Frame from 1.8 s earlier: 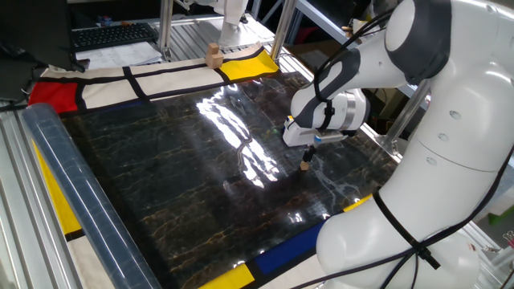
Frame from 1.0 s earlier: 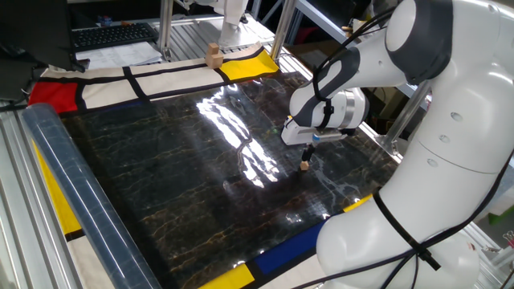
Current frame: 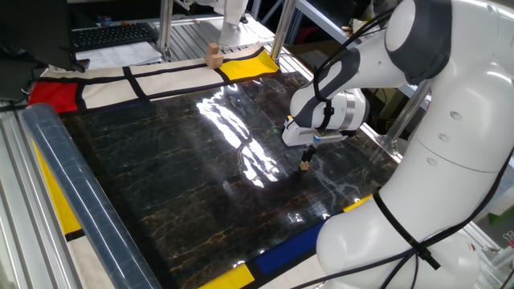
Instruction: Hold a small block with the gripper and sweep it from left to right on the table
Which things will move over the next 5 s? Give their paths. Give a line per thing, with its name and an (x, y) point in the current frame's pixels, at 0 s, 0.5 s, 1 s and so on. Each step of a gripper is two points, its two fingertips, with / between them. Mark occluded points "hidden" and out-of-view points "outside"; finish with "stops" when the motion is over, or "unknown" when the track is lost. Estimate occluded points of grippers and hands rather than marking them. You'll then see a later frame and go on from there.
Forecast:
robot gripper: (303, 161)/(308, 161) (296, 162)/(315, 160) (292, 163)/(319, 159) (293, 165)/(320, 161) stops

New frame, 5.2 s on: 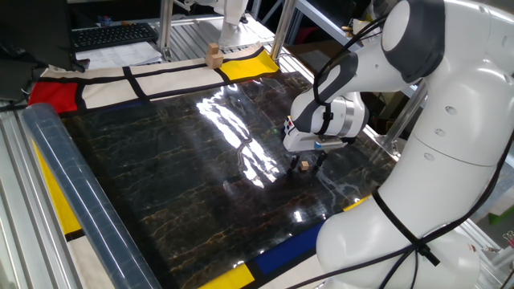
robot gripper: (292, 168)/(318, 165) (294, 167)/(316, 165) (298, 167)/(312, 165) (301, 166)/(310, 165) (301, 166)/(310, 165) (301, 166)/(310, 165) (300, 167)/(309, 166) (299, 167)/(308, 166) (297, 169)/(306, 168) stops

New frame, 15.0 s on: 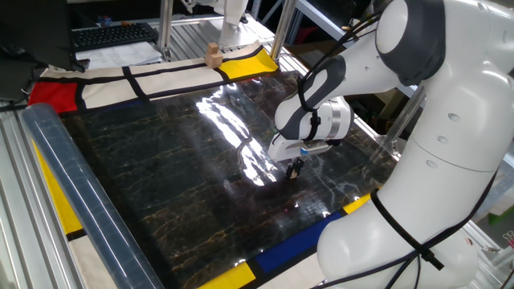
small wooden block: (293, 174) (293, 174) (292, 174) (286, 177) (279, 181) stops
robot gripper: (288, 175)/(297, 173) (288, 175)/(297, 173) (287, 175)/(296, 173) (281, 178)/(290, 176) (275, 181)/(284, 179) stops

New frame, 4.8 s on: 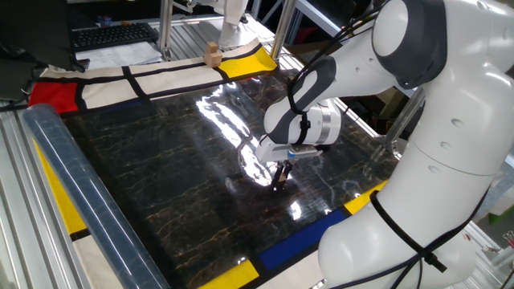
small wooden block: (282, 177) (281, 181) (281, 183) (280, 184) (279, 185) (273, 188) (269, 190) stops
robot gripper: (277, 179)/(286, 177) (276, 181)/(285, 180) (276, 183)/(285, 181) (275, 185)/(284, 182) (274, 186)/(283, 183) (268, 190)/(277, 187) (264, 192)/(273, 189) stops

